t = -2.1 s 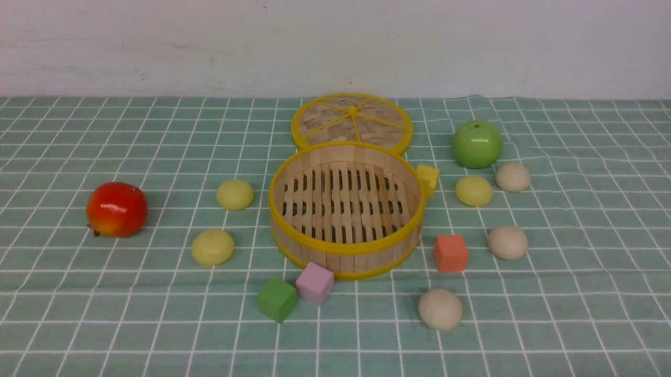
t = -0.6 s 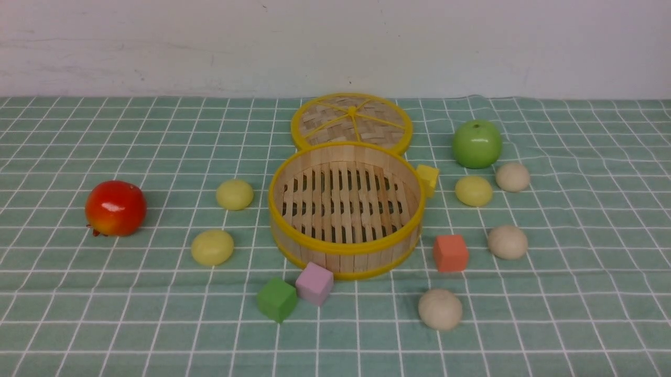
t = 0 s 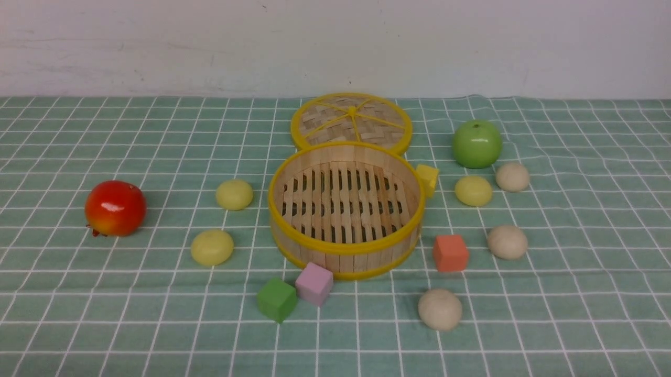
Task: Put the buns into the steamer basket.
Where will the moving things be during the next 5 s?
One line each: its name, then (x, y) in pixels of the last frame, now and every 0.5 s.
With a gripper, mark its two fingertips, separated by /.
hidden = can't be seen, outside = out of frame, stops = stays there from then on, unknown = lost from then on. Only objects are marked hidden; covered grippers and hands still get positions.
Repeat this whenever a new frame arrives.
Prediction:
yellow bun: (212, 247) (212, 247) (212, 247) (212, 247) (212, 247) (212, 247) (211, 248) (211, 250) (226, 224) (291, 202) (324, 216)
robot's left gripper: outside outside outside/(18, 230) (94, 278)/(116, 265) (195, 238)/(216, 236) (193, 211)/(214, 211) (201, 229)/(220, 230) (206, 244)/(218, 245) (211, 211)/(211, 211) (313, 190)/(313, 190) (327, 212)/(328, 212)

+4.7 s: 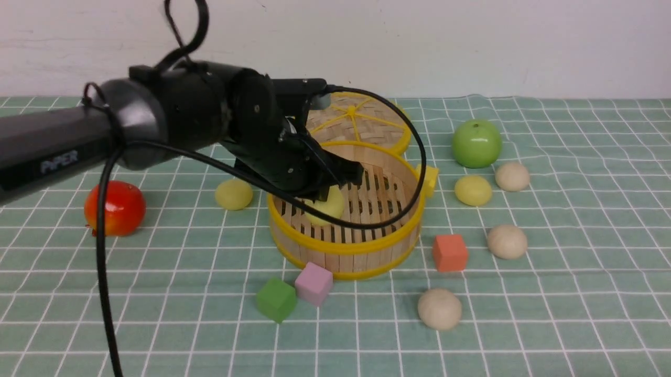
yellow bun: (323, 205) (324, 223) stops
yellow bun: (235, 195) (235, 195) (235, 195) (235, 195) (235, 195) (235, 195) (234, 196) (237, 174) (254, 165) (296, 187) (299, 192)
robot's left gripper: (324, 193)/(324, 193) (325, 215)/(329, 215) (307, 207)/(335, 206) (284, 167)/(315, 167) (187, 124)/(218, 119) (222, 163)/(249, 161) (224, 183)/(249, 183) (236, 186)/(238, 186) (270, 135)/(270, 135) (299, 178)/(300, 178) (282, 169)/(308, 172)

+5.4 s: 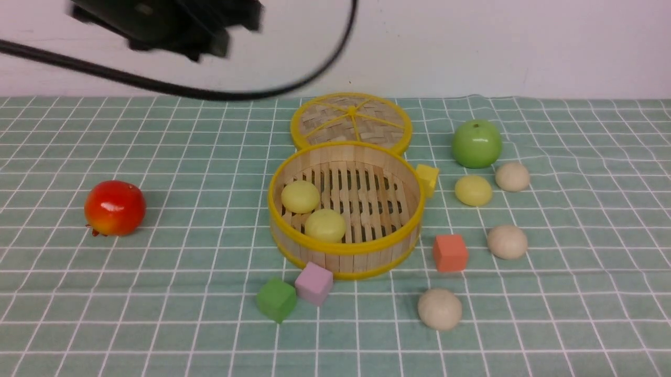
robot's left gripper: (193, 42)/(218, 44) outside (3, 367)/(3, 367) outside outside outside outside outside outside outside outside

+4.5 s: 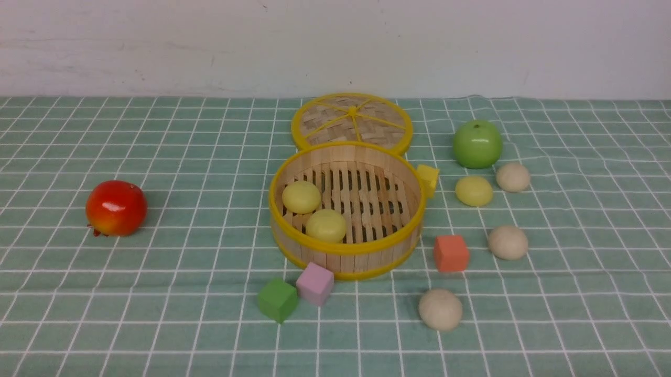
white bun: (440, 309) (440, 309) (440, 309) (440, 309) (440, 309) (440, 309) (440, 309) (440, 309) (440, 311) (427, 239) (399, 178)
robot's right gripper: outside outside outside outside outside (623, 248)/(648, 252) (455, 287)/(474, 282) (431, 294)/(450, 290) (434, 305)/(443, 303) (434, 254)/(436, 253) (404, 157)/(406, 157)

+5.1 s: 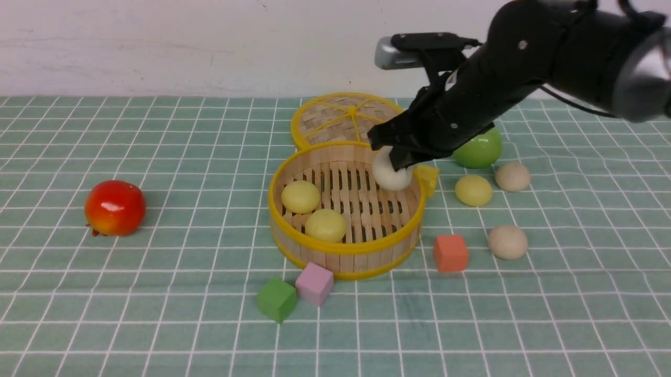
white bun: (392, 169) (379, 202) (367, 228) stops
white bun: (507, 242) (507, 242) (507, 242) (507, 242) (507, 242) (507, 242) (502, 223) (475, 197) (392, 206) stops
robot's right gripper: (396, 159)/(398, 159) (373, 210)/(374, 210) (364, 220)/(383, 218) (515, 150)/(545, 150) (523, 215)/(542, 216) (502, 225)/(520, 226) (503, 235)/(512, 235) (471, 171)/(472, 171) (393, 197)/(395, 197) (396, 166)/(430, 164) (475, 165)/(500, 166)

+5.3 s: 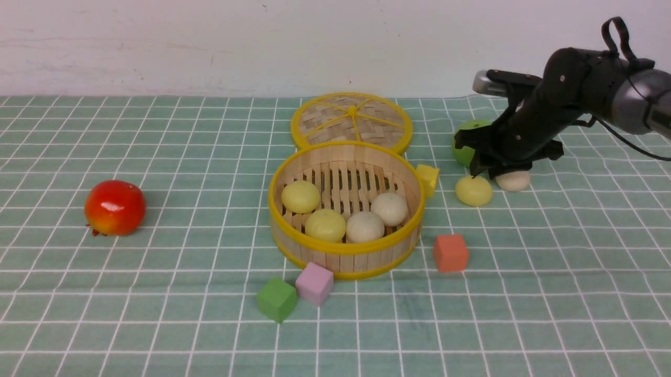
yellow bun: (474, 191) (474, 192) (460, 176) (385, 137) (341, 170) (340, 173) stops
white bun: (513, 177) (513, 177) (513, 177) (513, 177) (513, 177) (513, 177) (513, 177) (513, 177) (504, 158) (488, 128) (395, 132)
robot's right gripper: (473, 169)/(490, 171) (468, 182)/(483, 184) (480, 162)/(481, 163) (370, 121)/(371, 121) (341, 156)/(343, 156) (332, 161)/(358, 159) (480, 140)/(507, 139) (516, 156)/(535, 158) (510, 171)/(519, 172) (510, 127)/(512, 127) (387, 133)/(388, 133)

